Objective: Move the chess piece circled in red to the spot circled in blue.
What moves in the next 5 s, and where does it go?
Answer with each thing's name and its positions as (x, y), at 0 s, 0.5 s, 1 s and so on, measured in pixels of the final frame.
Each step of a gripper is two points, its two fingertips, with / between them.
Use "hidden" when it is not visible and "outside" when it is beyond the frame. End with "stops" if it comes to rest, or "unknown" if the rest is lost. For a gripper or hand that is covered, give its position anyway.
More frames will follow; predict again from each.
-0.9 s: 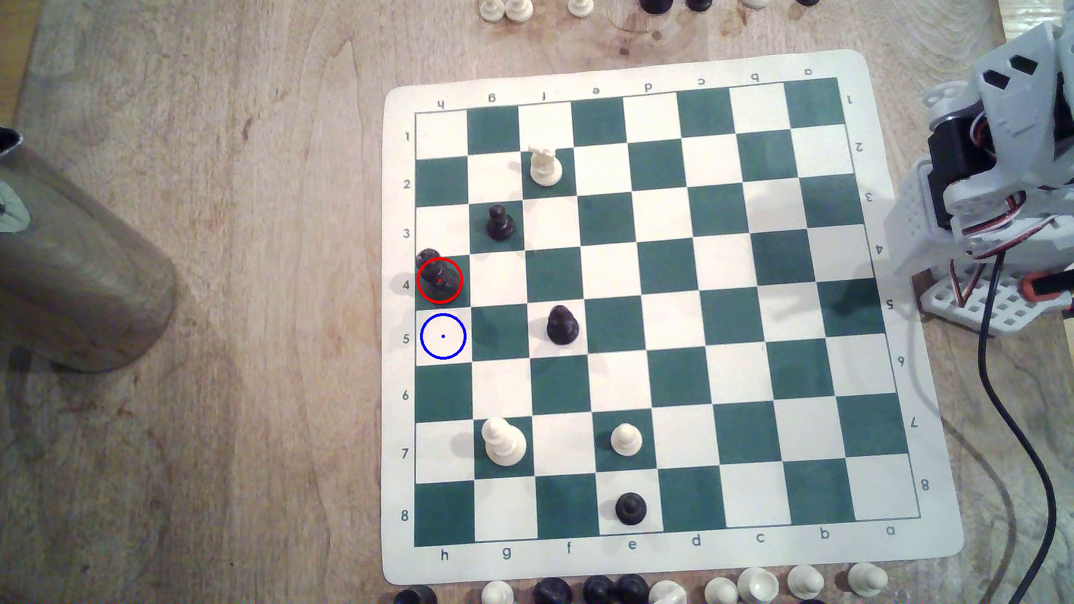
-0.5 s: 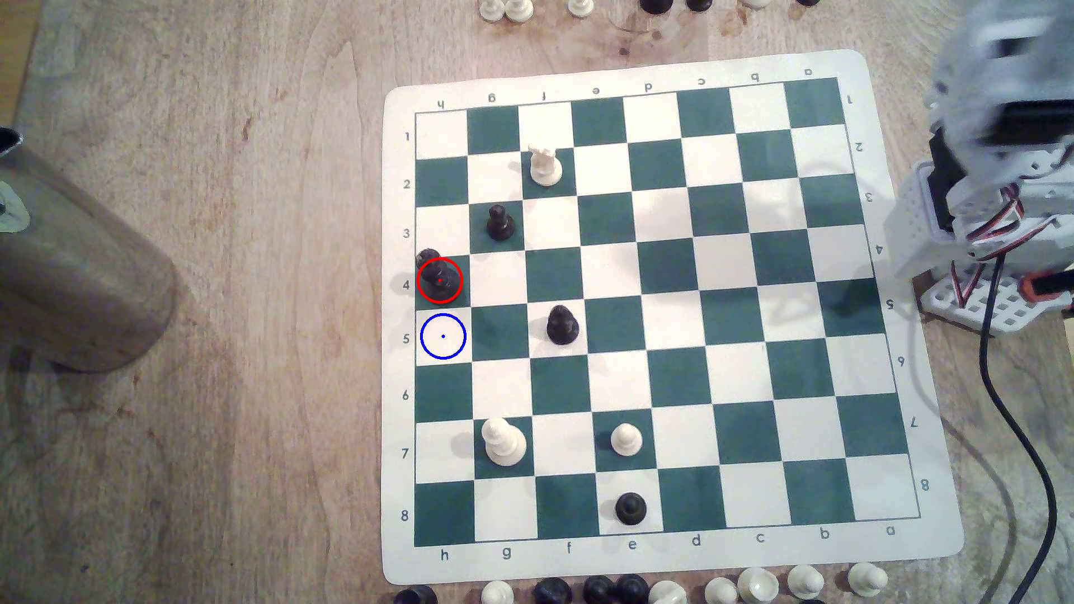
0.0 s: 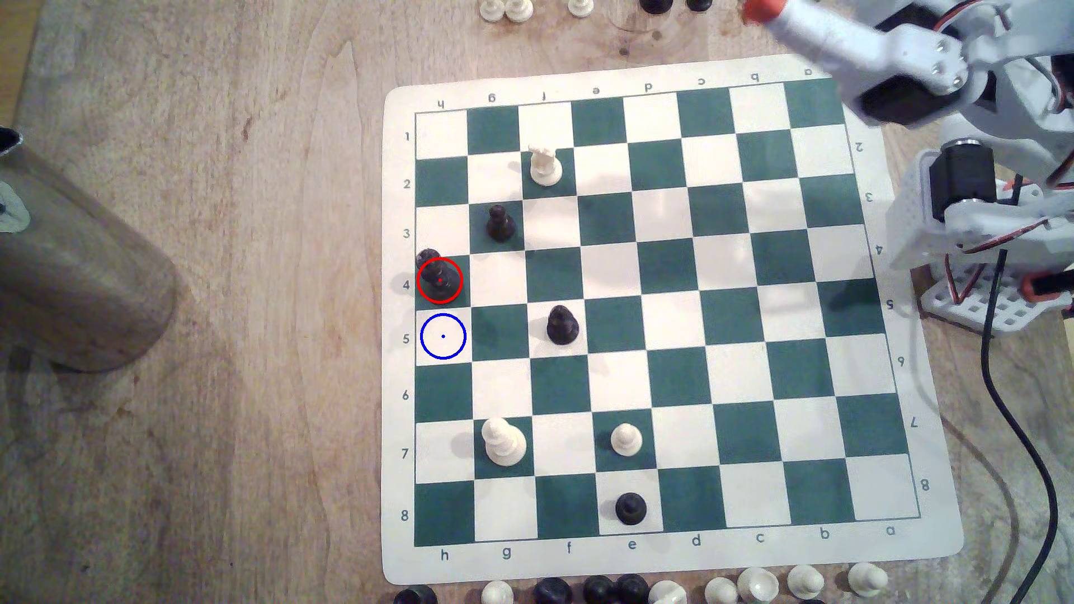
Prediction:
gripper: outside (650, 70)/(651, 120) (586, 142)/(590, 200) (537, 186)/(540, 237) (499, 219)/(501, 266) (458, 216)/(459, 260) (430, 232)/(431, 271) (428, 241)/(429, 276) (412, 253)/(413, 285) (415, 261)/(417, 285) (418, 261)/(419, 275)

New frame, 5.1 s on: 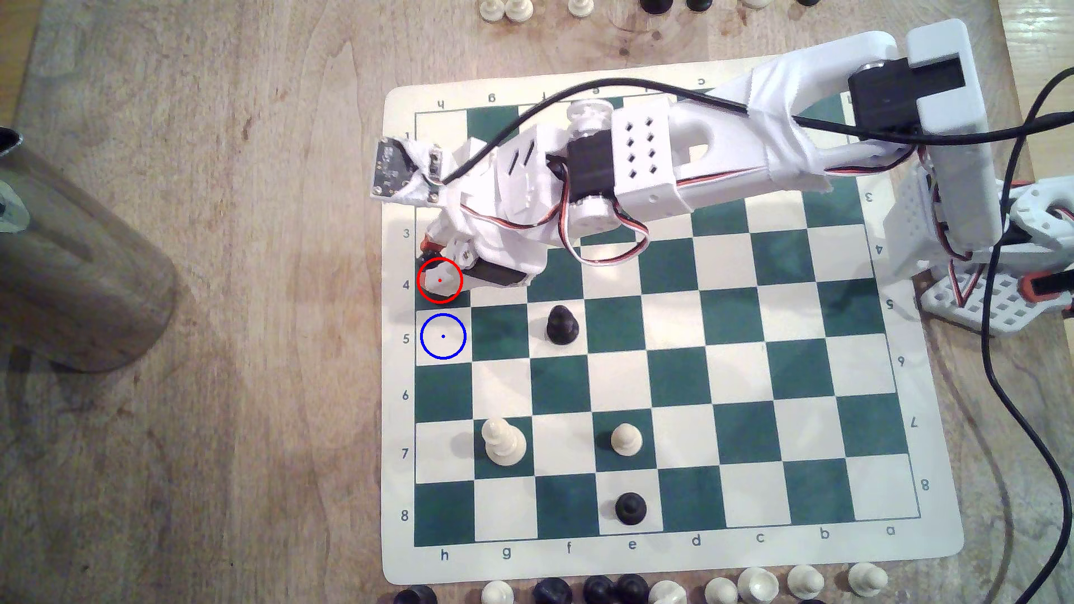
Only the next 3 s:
tall black chess piece: (436, 277) (433, 294) (430, 310) (426, 327) (431, 329) stops
gripper: (419, 260)/(420, 275) (412, 261)/(414, 277) (389, 304)/(391, 320) (404, 314)/(407, 329) (408, 315)/(410, 330) (422, 319)/(426, 338) (475, 318)/(491, 387)

